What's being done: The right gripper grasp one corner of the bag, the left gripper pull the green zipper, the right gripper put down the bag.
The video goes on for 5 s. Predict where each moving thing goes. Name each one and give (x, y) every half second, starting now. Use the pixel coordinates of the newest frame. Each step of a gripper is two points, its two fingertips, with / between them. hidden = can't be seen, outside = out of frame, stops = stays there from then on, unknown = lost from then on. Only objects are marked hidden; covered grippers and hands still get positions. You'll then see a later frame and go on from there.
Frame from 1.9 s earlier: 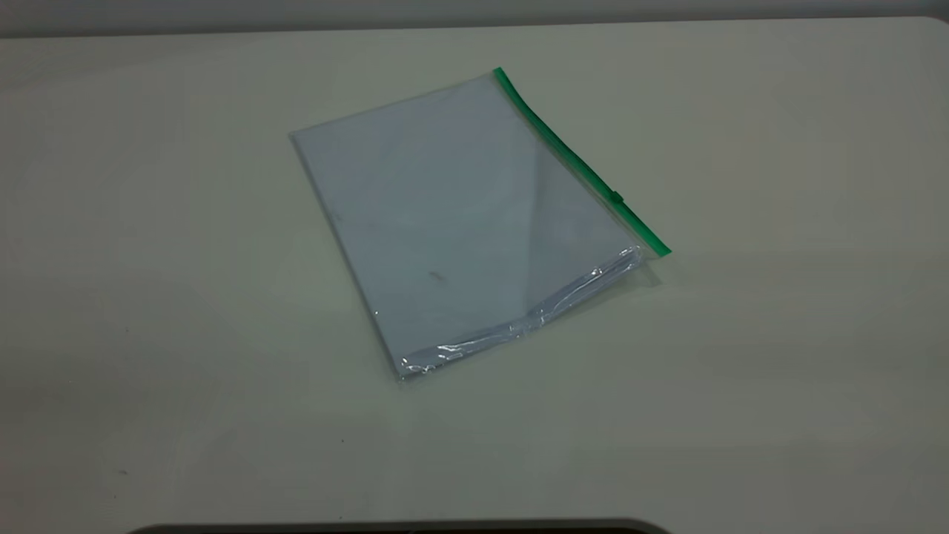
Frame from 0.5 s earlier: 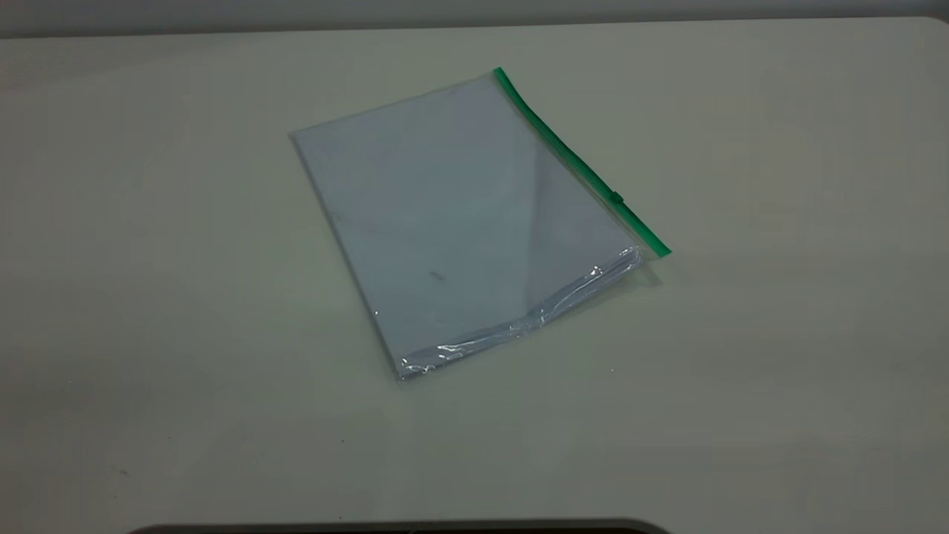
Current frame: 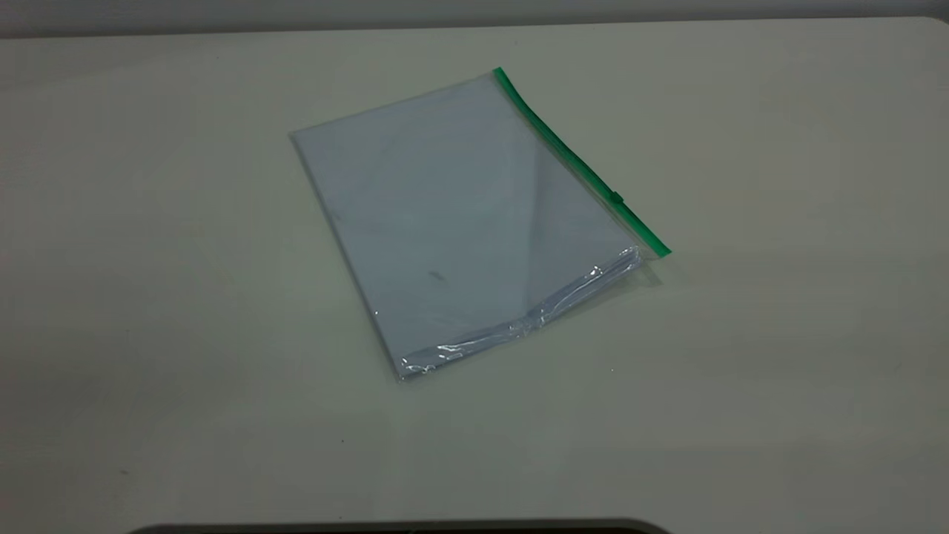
clear plastic bag with green zipper: (466, 214) (466, 214) (466, 214) (466, 214) (466, 213) (465, 212) (459, 199) (453, 186) (446, 174) stops
robot's left gripper: outside outside outside outside outside outside outside outside outside outside outside/(523, 11)
robot's right gripper: outside outside (831, 107)/(891, 123) (697, 184)/(738, 203) (637, 224)/(669, 245) (575, 243)/(594, 254) (632, 250)/(634, 250) (598, 53)/(600, 52) (553, 71)/(554, 70) stops

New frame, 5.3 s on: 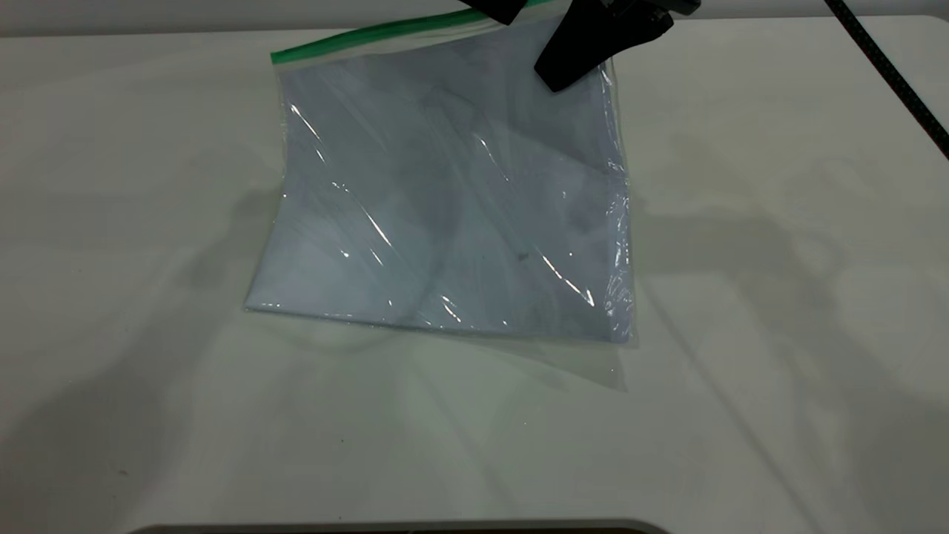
clear plastic bag with green zipper: (448, 175) (460, 174) (473, 174) (473, 161) (516, 129) (547, 93) (530, 85) (495, 145) (449, 241) (415, 279) (414, 277)
robot's left gripper: outside/(524, 8) (514, 2)/(517, 5) (496, 6)/(499, 10) (447, 4)/(450, 8) (406, 40)/(409, 43) (371, 90)/(374, 93) (337, 89)/(340, 92) outside outside outside outside
robot's right gripper: (553, 72)/(554, 71) (560, 65)/(562, 64) (557, 46)/(559, 46) (546, 27)/(548, 26) outside outside outside outside (516, 108)/(518, 107) (561, 129)/(595, 122) outside

